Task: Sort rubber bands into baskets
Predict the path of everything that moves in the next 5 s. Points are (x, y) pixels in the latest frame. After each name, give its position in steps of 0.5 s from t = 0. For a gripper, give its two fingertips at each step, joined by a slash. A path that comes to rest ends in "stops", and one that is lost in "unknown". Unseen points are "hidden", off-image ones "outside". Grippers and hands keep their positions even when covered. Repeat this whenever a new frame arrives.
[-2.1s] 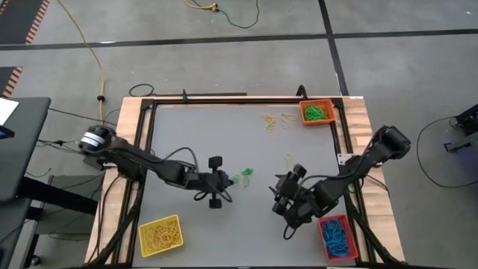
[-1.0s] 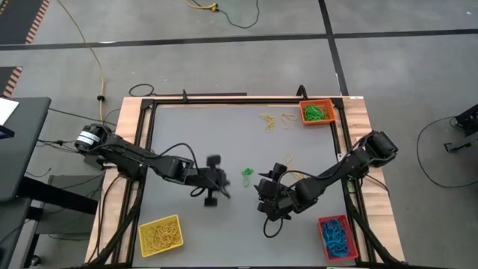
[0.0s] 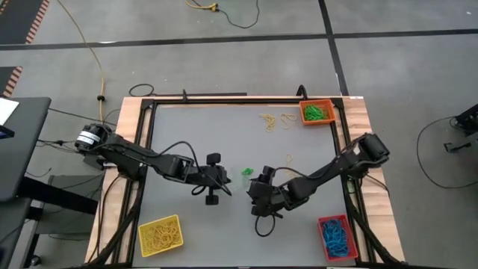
green rubber band: (231, 179) (237, 182) (242, 186) (242, 187) (244, 183) (243, 185) (241, 158) hidden hidden hidden (314, 114)
robot's left gripper: (230, 181)/(230, 181) (230, 186)/(230, 186) (234, 191)/(234, 191) (237, 196)/(237, 196) (238, 197)/(238, 197) (238, 193)/(238, 195) (236, 194)/(236, 203) (236, 199)/(236, 208) stops
robot's right gripper: (247, 191)/(250, 179) (240, 192)/(242, 180) (239, 195)/(241, 183) (239, 196)/(240, 184) (242, 191)/(242, 188) (242, 186)/(242, 186) (248, 156)/(248, 156) (268, 118)/(268, 118) (299, 99)/(300, 99) (314, 108)/(315, 108) (315, 108)/(317, 107)

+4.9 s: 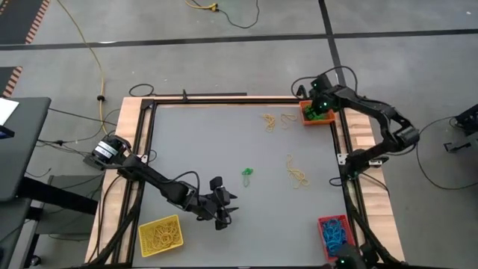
robot's left gripper: (237, 198)/(239, 208) (237, 198)/(239, 208) (235, 195)/(237, 205) (221, 180)/(225, 188) (217, 180)/(219, 186) (225, 184)/(225, 184) (240, 192)/(240, 192) (249, 196)/(249, 196) (255, 202)/(255, 202) stops
robot's right gripper: (316, 109)/(317, 108) (313, 111)/(318, 107) (306, 115)/(314, 110) (296, 118)/(303, 112) (287, 126)/(294, 118) (280, 145)/(285, 136) (281, 178)/(284, 167) (292, 192)/(295, 182) (286, 208)/(291, 198) (260, 205)/(264, 194) (250, 203)/(253, 191)

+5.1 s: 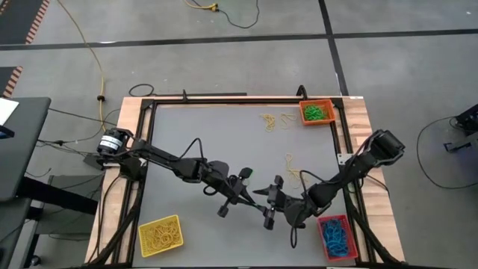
robot's left gripper: (255, 206)/(255, 206) (255, 204)/(255, 204) (255, 203)/(255, 203) (255, 203)/(255, 203) (256, 201)/(256, 201) (256, 201)/(255, 201) (256, 199)/(256, 199) (257, 192)/(254, 200) (246, 189)/(245, 199) (242, 201)/(242, 212) (239, 203)/(240, 215)
robot's right gripper: (249, 202)/(253, 191) (250, 202)/(251, 198) (250, 208)/(253, 196) (249, 206)/(251, 194) (250, 199)/(250, 197) (250, 199)/(251, 192) (251, 195)/(251, 195) (255, 189)/(255, 189) (269, 157)/(269, 157) (292, 117)/(292, 117) (318, 106)/(318, 106)

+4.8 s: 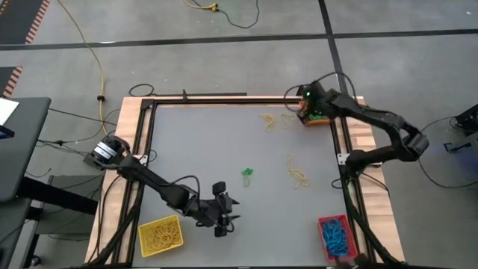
robot's left gripper: (239, 204)/(240, 216) (239, 203)/(240, 215) (239, 204)/(240, 215) (237, 202)/(238, 213) (234, 197)/(236, 207) (235, 185)/(238, 195) stops
robot's right gripper: (311, 106)/(312, 106) (318, 110)/(319, 109) (316, 114)/(321, 110) (308, 113)/(316, 107) (288, 135)/(294, 128) (262, 176)/(264, 166) (248, 186)/(251, 176) (244, 183)/(247, 175) (249, 179)/(249, 179) (253, 181)/(253, 181) (267, 154)/(267, 154)

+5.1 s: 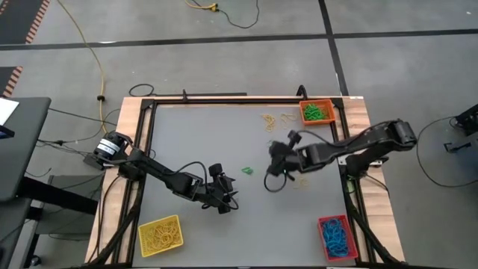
robot's right gripper: (272, 147)/(272, 147) (305, 119)/(305, 119) (326, 109)/(326, 109) (328, 113)/(329, 113) (324, 112)/(328, 109) (319, 113)/(326, 108) (288, 138)/(293, 131) (259, 175)/(260, 166) (249, 172)/(252, 165) (248, 171)/(248, 170) (249, 168)/(249, 168)

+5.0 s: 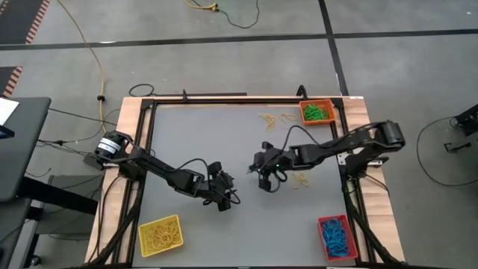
curled green rubber band: (250, 171) hidden hidden hidden hidden hidden hidden hidden (313, 113) stops
yellow rubber band: hidden (289, 162) (289, 162) (289, 162) (289, 162) (289, 162) hidden hidden hidden (269, 177) (263, 182)
robot's left gripper: (234, 180)/(236, 190) (234, 180)/(236, 190) (235, 180)/(237, 190) (234, 180)/(237, 190) (234, 180)/(236, 190) (234, 180)/(236, 190) (234, 181)/(236, 191) (237, 181)/(239, 191) (239, 180)/(241, 190) (244, 180)/(246, 190) (249, 179)/(250, 190)
robot's right gripper: (249, 168)/(249, 168) (282, 133)/(282, 133) (307, 113)/(307, 113) (314, 113)/(315, 113) (312, 115)/(317, 111) (310, 116)/(318, 111) (295, 145)/(301, 138) (285, 173)/(289, 166) (283, 171)/(284, 169) (267, 184)/(267, 184) (263, 189)/(263, 189)

